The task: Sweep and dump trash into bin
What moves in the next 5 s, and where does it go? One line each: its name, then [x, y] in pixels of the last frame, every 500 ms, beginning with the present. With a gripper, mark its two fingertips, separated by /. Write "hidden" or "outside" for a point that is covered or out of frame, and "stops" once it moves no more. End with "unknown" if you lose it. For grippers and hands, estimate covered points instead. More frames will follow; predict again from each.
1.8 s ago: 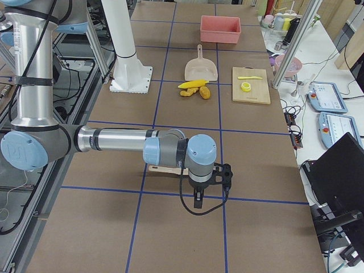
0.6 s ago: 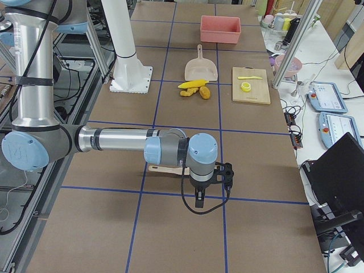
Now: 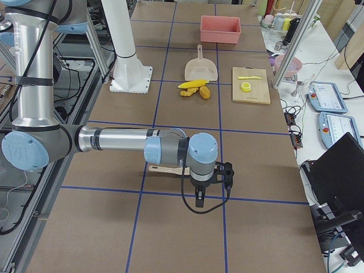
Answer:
robot's left gripper: outside outside outside outside [205, 3]/[197, 6] [212, 15]/[203, 16] [216, 26]/[206, 28] [212, 34]/[201, 36] [209, 37]/[197, 38] [207, 44]/[195, 45] [201, 55]/[190, 55]
robot's right gripper: [201, 181]/[200, 203] [201, 181]/[200, 202] [200, 180]/[200, 202] [200, 180]/[199, 201] [198, 180]/[197, 202] [198, 176]/[198, 197] [188, 158]/[186, 177] [178, 149]/[174, 166] [169, 152]/[165, 168] [164, 160]/[160, 177] [161, 161]/[158, 177]

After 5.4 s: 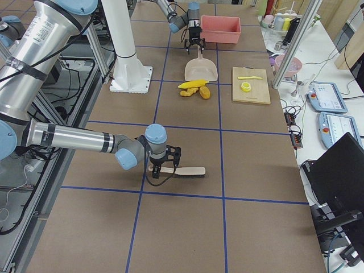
beige hand brush with black bristles: [180, 172] [180, 172] [180, 172] [182, 159] [184, 135] [187, 110] [189, 97] [189, 95] [189, 93] [189, 90] [190, 86]
robot's left gripper: [200, 56]/[189, 57] [204, 55]/[193, 56] [205, 57]/[194, 58] [204, 59]/[193, 59] [204, 60]/[193, 60] stops
robot's right gripper: [160, 162]/[158, 176] [159, 165]/[157, 175] [158, 168]/[157, 173] [160, 158]/[159, 162] [162, 130]/[162, 134] [167, 103]/[167, 107] [167, 90]/[167, 93] [169, 90]/[169, 93] [173, 92]/[172, 94] [174, 90]/[174, 92] [172, 82]/[171, 84]

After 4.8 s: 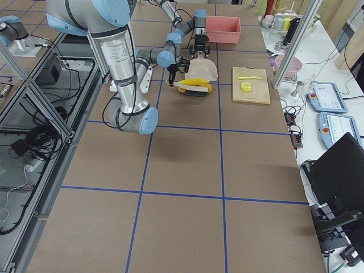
beige hand brush with black bristles: [189, 89] [190, 82] [191, 76] [192, 70] [195, 69] [197, 70] [200, 74] [204, 78] [203, 77] [199, 73] [196, 68]
yellow toy corn cob: [193, 82] [193, 79] [194, 76] [195, 72] [195, 74] [195, 76] [197, 75] [198, 74] [196, 73] [193, 72] [192, 72]
brown toy potato: [206, 88] [209, 85] [211, 81] [213, 78] [212, 78] [212, 78] [212, 77] [212, 76] [211, 73] [209, 71] [207, 69]
tan toy ginger root: [187, 89] [187, 86] [186, 82] [186, 78] [186, 80] stops
robot's right gripper: [172, 85]/[172, 87] [172, 77]/[172, 79] [174, 70]/[173, 73] [175, 65]/[174, 68] [176, 61]/[175, 63] [179, 64]/[178, 66] [189, 72]/[189, 75] [194, 78]/[194, 81] [186, 76]/[186, 79] [181, 69]/[181, 72] [178, 65]/[179, 68]

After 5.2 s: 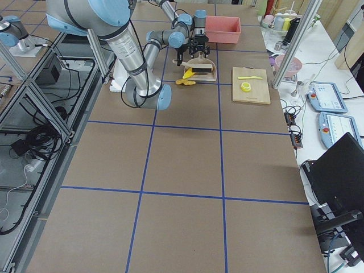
beige hand brush with black bristles: [195, 67] [190, 69] [187, 72] [183, 75] [179, 79] [180, 76] [182, 73] [184, 69] [188, 63] [189, 62] [185, 67]
robot's right gripper: [178, 63]/[178, 66] [174, 64]/[173, 66] [168, 68]/[167, 70] [164, 70]/[162, 72] [163, 69]/[161, 71] [161, 68]/[160, 70] [163, 66]/[162, 68] [170, 59]/[168, 61] [174, 51]/[172, 53] [175, 50]/[173, 52] [170, 58]/[168, 60]

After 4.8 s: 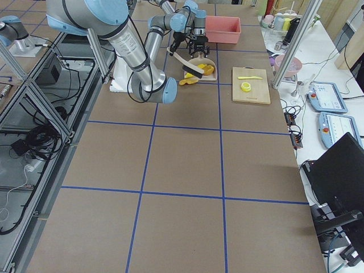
beige hand brush with black bristles: [187, 65] [180, 70] [173, 76] [174, 76] [181, 71] [186, 64] [186, 68] [186, 71] [184, 71] stops
robot's right gripper: [172, 54]/[171, 56] [160, 65]/[159, 67] [153, 69]/[152, 71] [159, 66]/[158, 68] [168, 59]/[166, 61] [172, 54]/[170, 56] [173, 51]/[172, 52] [171, 62]/[170, 64] [164, 68]/[164, 70] [161, 70]/[160, 71] [164, 63]/[164, 65]

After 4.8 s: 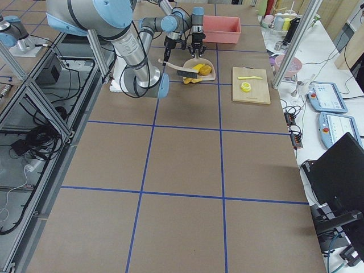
beige hand brush with black bristles: [181, 70] [184, 70] [186, 70] [186, 76] [187, 80] [187, 81] [186, 79] [186, 76] [186, 72] [187, 68] [193, 68]
tan toy ginger root: [192, 80] [193, 80] [193, 80] hidden hidden hidden [193, 80] [193, 78] [192, 75] [191, 73] [190, 72]
robot's right gripper: [163, 65]/[163, 67] [165, 61]/[166, 62] [169, 66]/[169, 67] [169, 76]/[170, 78] [169, 80]/[170, 82] [170, 82]/[171, 84] [169, 80]/[170, 82] [168, 74]/[169, 77] [168, 69]/[169, 72] [170, 67]/[171, 69] [176, 67]/[177, 69]

